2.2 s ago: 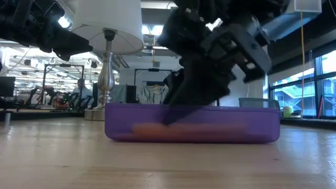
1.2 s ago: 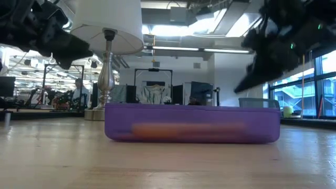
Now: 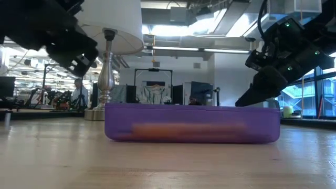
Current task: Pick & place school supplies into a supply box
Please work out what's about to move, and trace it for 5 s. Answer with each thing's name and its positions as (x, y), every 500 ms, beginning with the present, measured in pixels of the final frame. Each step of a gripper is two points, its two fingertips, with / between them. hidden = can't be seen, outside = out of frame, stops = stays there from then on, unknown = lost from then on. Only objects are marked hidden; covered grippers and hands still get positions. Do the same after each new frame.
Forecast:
purple plastic supply box: (192, 123) (192, 123) (192, 123) (192, 123) (190, 123) (189, 123) (187, 122) (184, 119) (185, 112) (186, 103) (192, 94)
robot's left gripper: (95, 46)/(77, 28) (117, 132)/(101, 124) (127, 141)/(119, 139) (122, 150)/(114, 152) (121, 152)/(113, 154) stops
robot's right gripper: (235, 104)/(235, 106) (236, 105)/(236, 107) (239, 112)/(240, 114) (234, 131)/(234, 128) (227, 134)/(224, 131) (218, 132)/(213, 130) (218, 129)/(209, 124) (213, 125)/(206, 116) (215, 122)/(203, 109) (212, 116)/(202, 100) (214, 113)/(204, 88)

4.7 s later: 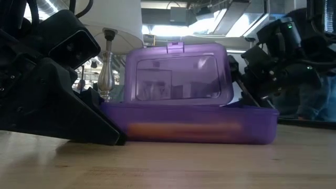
purple plastic supply box: (186, 99) (195, 91) (196, 96) (196, 113) (196, 117) (196, 117) (196, 117) (194, 117) (193, 117) stops
robot's left gripper: (120, 153)/(111, 156) (120, 153)/(111, 156) (120, 153)/(111, 156) (120, 153)/(111, 156) (85, 139)/(60, 130) (109, 54)/(93, 31) (143, 90)/(141, 80) (137, 94)/(138, 82) (134, 94)/(136, 80) (129, 92)/(130, 78) (135, 32)/(131, 14)
robot's right gripper: (210, 113)/(202, 93) (218, 115)/(207, 86) (218, 112)/(210, 83) (208, 68)/(207, 37) (195, 24)/(205, 14) outside/(176, 14) (198, 57)/(197, 74) (209, 94)/(209, 101) (216, 103)/(210, 106) (213, 100)/(206, 105) (234, 18)/(217, 37)

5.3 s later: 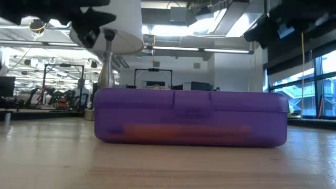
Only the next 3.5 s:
robot's left gripper: (117, 17)/(111, 3) (96, 36)/(92, 27) (94, 36)/(90, 28) (94, 55)/(92, 49) stops
robot's right gripper: (270, 12)/(245, 33) (287, 34)/(267, 51) (293, 33)/(274, 49) (286, 41)/(271, 53) (280, 43)/(266, 52) (287, 33)/(269, 45) stops

